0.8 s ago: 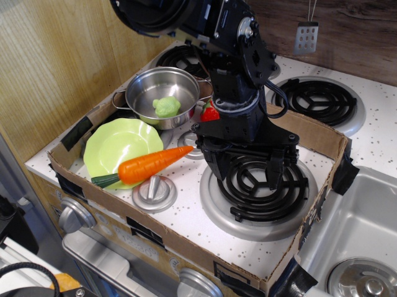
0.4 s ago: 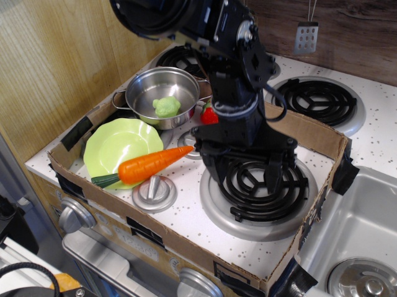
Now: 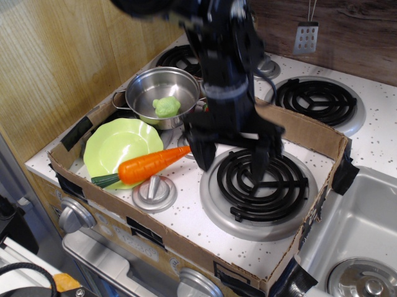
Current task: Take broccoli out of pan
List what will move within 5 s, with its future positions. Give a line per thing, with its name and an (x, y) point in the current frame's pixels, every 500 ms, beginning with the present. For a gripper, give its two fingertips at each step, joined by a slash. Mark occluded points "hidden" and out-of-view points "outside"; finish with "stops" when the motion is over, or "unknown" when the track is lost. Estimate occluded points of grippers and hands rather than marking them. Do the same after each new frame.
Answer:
green toy broccoli: (166, 107) (166, 107) (166, 107) (166, 107) (166, 107) (165, 107) (161, 106) (158, 99) (154, 86) (182, 80) (230, 109)
red toy strawberry: (216, 113) (216, 113) (216, 113) (216, 113) (216, 113) (216, 113) (219, 115) (224, 119) stops
black robot gripper: (205, 170)/(257, 181) (165, 111)/(206, 128) (146, 83)/(174, 104) (144, 84)/(171, 104) (142, 87)/(168, 107) (140, 94)/(165, 114) (139, 100)/(163, 116) (142, 95)/(165, 111) (139, 84)/(161, 102) (164, 82)/(195, 98) (210, 114)/(243, 127)

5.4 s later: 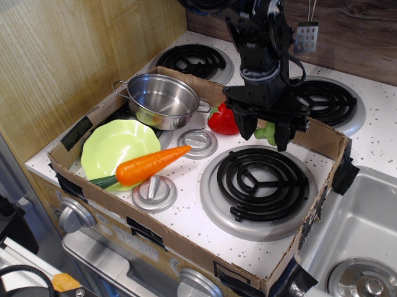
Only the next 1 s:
black robot gripper: (246, 139)/(282, 150) (247, 133)/(283, 147) (252, 131)/(293, 151)

